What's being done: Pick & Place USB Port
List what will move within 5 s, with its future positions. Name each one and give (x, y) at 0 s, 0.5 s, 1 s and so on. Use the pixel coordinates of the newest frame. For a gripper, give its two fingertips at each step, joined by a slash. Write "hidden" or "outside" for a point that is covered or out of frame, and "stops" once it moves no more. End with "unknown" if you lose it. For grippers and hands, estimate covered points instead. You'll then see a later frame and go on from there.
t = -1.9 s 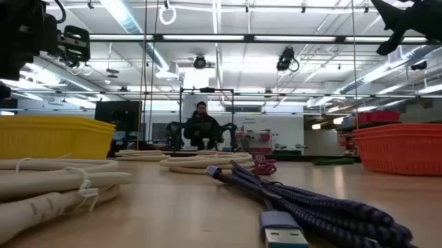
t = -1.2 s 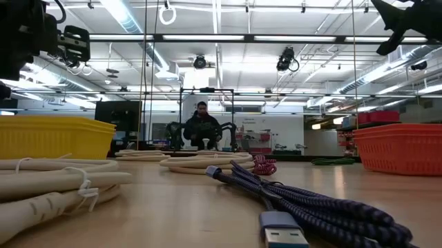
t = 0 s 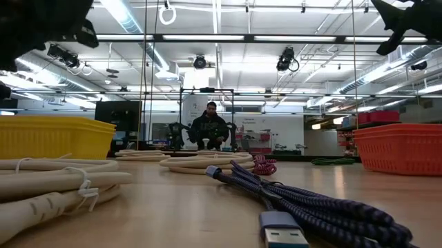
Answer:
green coiled cable: (333, 161) (333, 161) (333, 161) (333, 161) (333, 161) (333, 161) (333, 161) (333, 161) (337, 162) (340, 113) (355, 70)
robot's left gripper: outside outside outside outside (109, 3)/outside (114, 18)/(113, 13) (116, 22)/(115, 17) (117, 24)/(116, 20) (118, 27)/(117, 23) stops
robot's right gripper: outside outside outside (286, 38)/(288, 36) (310, 97)/(310, 94) (337, 145)/(336, 143) (324, 150)/(324, 148) (324, 164)/(323, 160) (323, 164)/(323, 164) (304, 115)/(304, 115) (322, 62)/(322, 62)

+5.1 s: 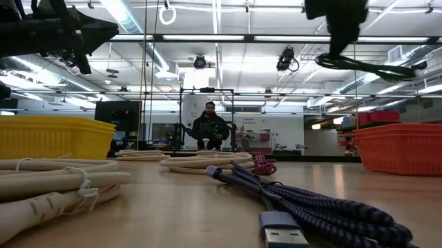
green coiled cable: (366, 68) (407, 97) (410, 109) (410, 110) (408, 114) hidden hidden hidden hidden hidden hidden
robot's right gripper: (332, 63)/(332, 63) (389, 103)/(389, 103) (384, 110)/(384, 110) (385, 110)/(385, 110) (379, 110)/(378, 110) (372, 107)/(370, 110) (405, 83)/(399, 95) outside outside outside outside

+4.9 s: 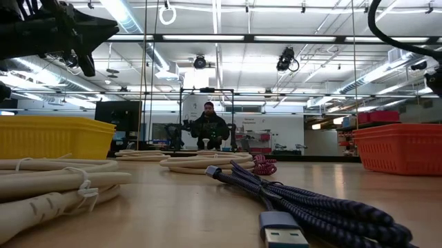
dark blue bundled cable: hidden hidden hidden (434, 127) (431, 108) (425, 87) (418, 66) (410, 45) (409, 57) (410, 77) (410, 98)
robot's left gripper: (119, 28)/(117, 23) (120, 34)/(118, 29) (120, 36)/(119, 31) (121, 36)/(119, 31) (121, 36)/(119, 31) (121, 38)/(120, 34) stops
robot's right gripper: outside outside outside outside outside (395, 101)/(396, 101) (359, 30)/(359, 30) (406, 35)/(406, 35) outside (426, 90)/(426, 90) (417, 101)/(417, 101)

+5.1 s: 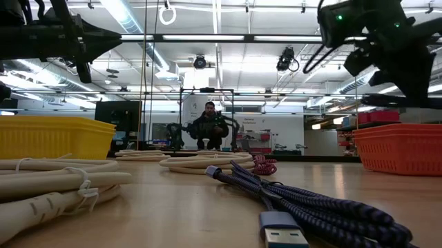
robot's left gripper: (122, 40)/(121, 36) (122, 40)/(121, 36) (122, 40)/(121, 36) (122, 42)/(122, 38) (120, 32)/(119, 27) (132, 28)/(132, 26) (144, 77)/(146, 76) (136, 121)/(137, 119) (134, 143)/(135, 141) (140, 154)/(141, 152) (136, 165)/(136, 165)
robot's right gripper: (424, 105)/(424, 105) outside (441, 114)/(435, 117) (373, 89)/(368, 98) outside outside/(226, 11) outside/(227, 8) outside/(233, 6) stops

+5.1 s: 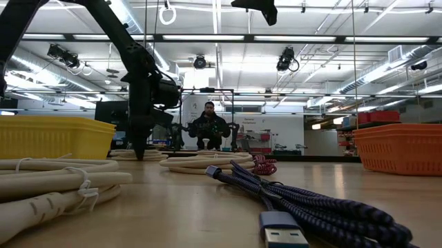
beige coiled cable: (139, 155) (140, 105) (105, 49) (80, 48) (63, 74) (59, 95) (62, 98) (59, 102) (55, 105) (53, 111) (54, 113)
robot's left gripper: (137, 165)/(137, 165) (144, 106)/(145, 105) (119, 40)/(120, 40) (90, 39)/(91, 38) (73, 72)/(73, 71) (81, 91)/(81, 91) (76, 95)/(76, 95) (68, 99)/(68, 98) (70, 99)/(71, 97) (68, 97)/(72, 91) (78, 96)/(81, 93)
robot's right gripper: outside/(232, 4) (232, 0)/(235, 12) (238, 19)/(241, 28) (241, 24)/(243, 32) stops

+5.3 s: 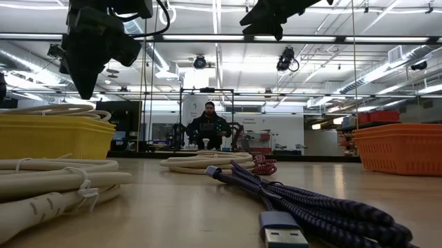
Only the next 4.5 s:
robot's left gripper: (87, 98)/(88, 97) (107, 106)/(108, 106) (170, 75)/(170, 74) (188, 81)/(187, 78) (204, 122)/(199, 121) (212, 142)/(207, 142) (217, 155)/(214, 155) (214, 156)/(212, 156) (209, 159)/(208, 161) (204, 159)/(204, 159)
robot's right gripper: (241, 24)/(243, 33) (241, 24)/(243, 33) (241, 24)/(243, 33) (240, 23)/(243, 33) (239, 21)/(243, 31) (236, 3)/(237, 16) outside/(235, 5) stops

